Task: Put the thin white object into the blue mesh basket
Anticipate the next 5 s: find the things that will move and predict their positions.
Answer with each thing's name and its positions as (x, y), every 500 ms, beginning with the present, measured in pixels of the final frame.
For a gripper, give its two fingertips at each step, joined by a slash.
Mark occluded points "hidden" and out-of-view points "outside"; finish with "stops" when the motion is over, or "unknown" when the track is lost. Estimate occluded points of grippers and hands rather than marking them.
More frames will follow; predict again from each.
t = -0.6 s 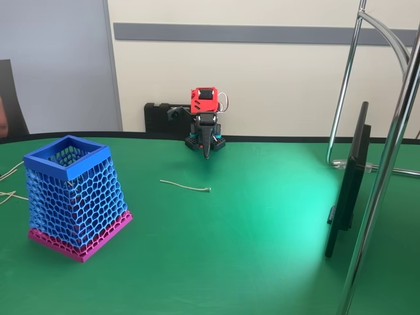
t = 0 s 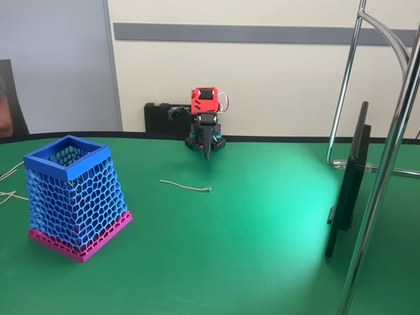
black robot gripper: (207, 157)/(207, 159) (207, 157)/(207, 159) (207, 157)/(207, 159) (207, 157)/(207, 159) (206, 157)/(207, 159) (207, 159)/(207, 159) (206, 168)/(206, 166) (204, 181)/(205, 177) (204, 190)/(205, 185) (207, 191)/(207, 188) (206, 188)/(206, 185)

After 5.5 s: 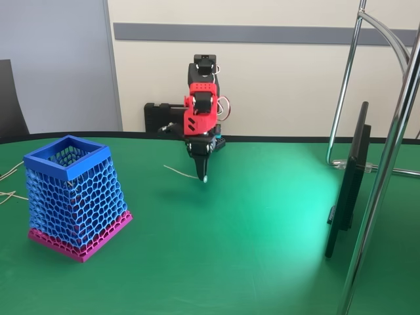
thin white candle wick: (186, 175) (155, 149) (124, 123) (96, 104) (82, 118) (68, 135) hidden hidden hidden hidden hidden
black robot gripper: (201, 180)/(202, 178) (171, 149)/(172, 149) (141, 117)/(142, 121) (112, 94)/(114, 101) (93, 104)/(95, 112) (64, 116)/(71, 125) (113, 123)/(118, 129) (162, 130)/(164, 133) (192, 137)/(193, 138) (194, 144)/(195, 146) (197, 151)/(197, 153)

